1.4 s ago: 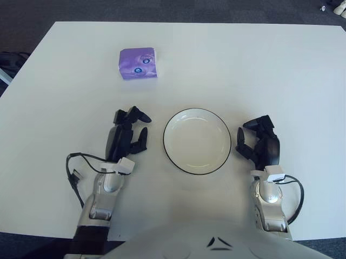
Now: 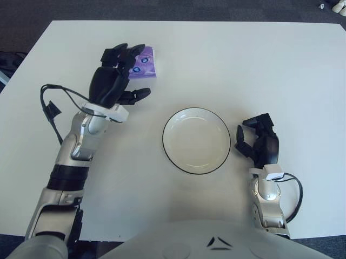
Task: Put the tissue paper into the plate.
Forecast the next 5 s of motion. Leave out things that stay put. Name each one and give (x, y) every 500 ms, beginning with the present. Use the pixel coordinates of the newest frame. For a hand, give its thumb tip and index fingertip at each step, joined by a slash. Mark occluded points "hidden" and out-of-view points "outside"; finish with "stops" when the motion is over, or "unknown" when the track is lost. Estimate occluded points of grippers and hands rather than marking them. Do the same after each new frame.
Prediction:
left robot hand: (150, 90)/(144, 45) (150, 85)/(148, 42) (149, 81)/(151, 39) (148, 82)/(150, 49) (149, 81)/(151, 49) (152, 80)/(152, 51) (153, 79)/(152, 52) (154, 78)/(152, 53) (155, 80)/(154, 56) (155, 81)/(155, 59) (155, 82)/(156, 60)

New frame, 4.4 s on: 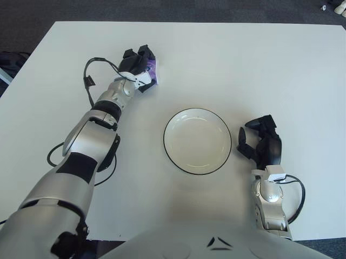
purple tissue pack: (141, 69) (141, 70) (141, 70) (142, 70) (147, 68) (154, 67) (163, 67) (172, 69) (177, 80) stops
left robot hand: (155, 80)/(155, 58) (155, 81)/(156, 60) (154, 82)/(156, 60) (155, 80)/(155, 59) (156, 76)/(155, 57) (160, 73)/(159, 55) (166, 73)/(166, 56) (170, 74)/(173, 59) (181, 74)/(187, 64) (178, 89)/(188, 83) (177, 94)/(187, 91)

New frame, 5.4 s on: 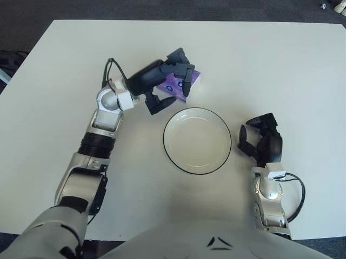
left robot hand: (176, 98)/(186, 97) (173, 93)/(187, 86) (170, 88)/(188, 75) (169, 88)/(191, 70) (171, 92)/(197, 68) (172, 97)/(203, 67) (176, 100)/(207, 68) (181, 102)/(209, 71) (185, 104)/(211, 73) (187, 103)/(211, 71) (188, 103)/(211, 70)

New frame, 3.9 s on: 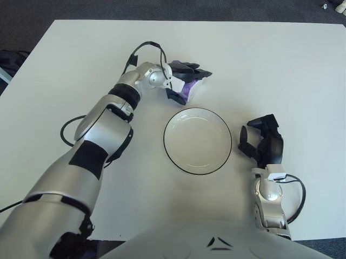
purple tissue pack: (181, 84) (180, 83) (180, 81) (180, 80) (178, 80) (177, 79) (174, 77) (164, 71) (153, 65) (151, 49) (153, 40)
left robot hand: (185, 104)/(211, 73) (187, 104)/(211, 72) (188, 103)/(211, 70) (190, 103)/(211, 69) (188, 101)/(208, 73) (185, 100)/(204, 77) (182, 98)/(199, 79) (173, 92)/(189, 74) (164, 86)/(179, 68) (165, 74)/(179, 58) (168, 69)/(182, 57)

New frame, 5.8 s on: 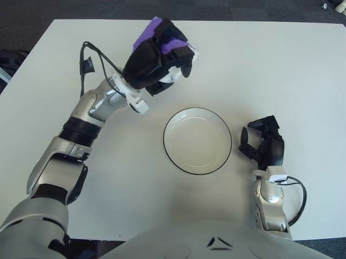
purple tissue pack: (164, 50) (184, 78) (189, 92) (193, 99) (198, 103) (199, 108) (196, 112) (194, 116) (191, 116) (192, 120) (201, 128)
left robot hand: (174, 81)/(187, 77) (181, 104)/(192, 101) (181, 113)/(194, 113) (185, 117)/(198, 117) (191, 121)/(204, 122) (192, 128)/(205, 129) (187, 135)/(201, 139) (184, 140)/(197, 146) (182, 140)/(195, 145) (185, 141)/(200, 139) (193, 146)/(221, 129)

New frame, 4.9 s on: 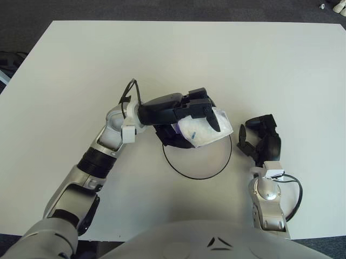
purple tissue pack: (201, 126) (203, 137) (203, 141) stops
left robot hand: (194, 147)/(220, 131) (188, 145)/(227, 120) (185, 144)/(229, 115) (184, 144)/(229, 114) (184, 126)/(221, 94) (179, 91)/(198, 62) (166, 70)/(173, 56) (160, 69)/(161, 65) (156, 77)/(159, 78) (154, 90)/(156, 86) (151, 91)/(154, 87)

